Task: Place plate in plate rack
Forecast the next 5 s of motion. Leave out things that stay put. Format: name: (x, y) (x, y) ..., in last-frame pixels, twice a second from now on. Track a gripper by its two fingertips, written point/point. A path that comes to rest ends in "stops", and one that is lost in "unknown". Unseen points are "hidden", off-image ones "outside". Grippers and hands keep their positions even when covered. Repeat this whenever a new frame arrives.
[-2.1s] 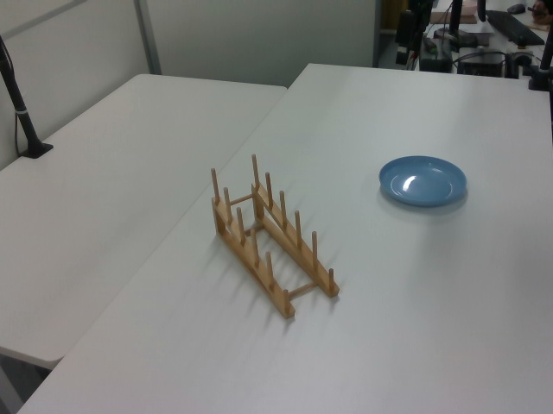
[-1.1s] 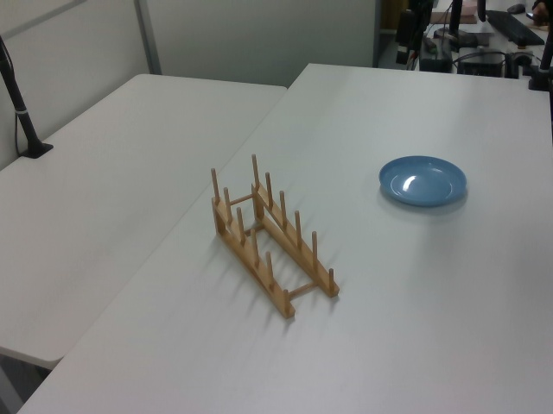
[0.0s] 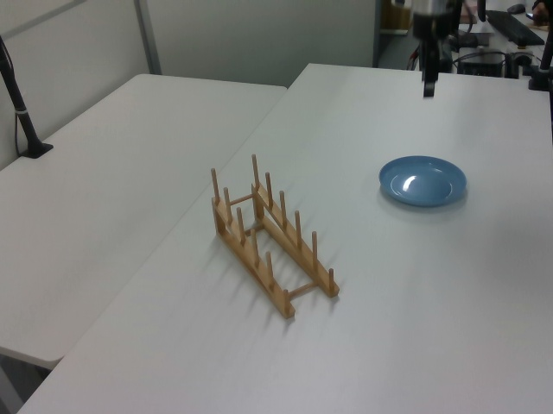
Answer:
blue plate: (423, 181) (423, 181) (423, 181) (421, 181) (405, 177) (391, 167) (361, 124) (326, 94) (304, 92) (285, 100) (277, 125)
gripper: (427, 81)/(429, 97) (418, 126)/(417, 143) (422, 143)/(420, 161) (420, 148)/(416, 163) (415, 156)/(414, 159) (404, 142)/(403, 143) (378, 95)/(377, 96) (350, 66)/(349, 67) (330, 53)/(328, 55) (316, 59)/(315, 60) (304, 75)/(303, 77)

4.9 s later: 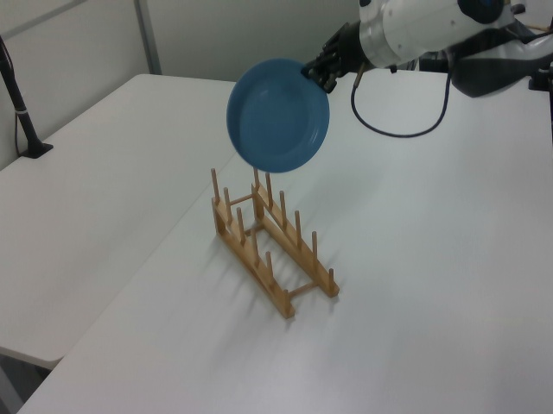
blue plate: (278, 116) (274, 148) (273, 153) (272, 165) (272, 177) (280, 195) (274, 201) stops
gripper: (307, 70)/(306, 72) (297, 100)/(296, 102) (293, 108)/(292, 110) (291, 115)/(290, 117) (289, 128)/(289, 130) (290, 135)/(287, 149) (292, 120)/(284, 152) (302, 88)/(278, 119) (358, 81)/(327, 102) (421, 41)/(389, 55) (444, 25)/(423, 38)

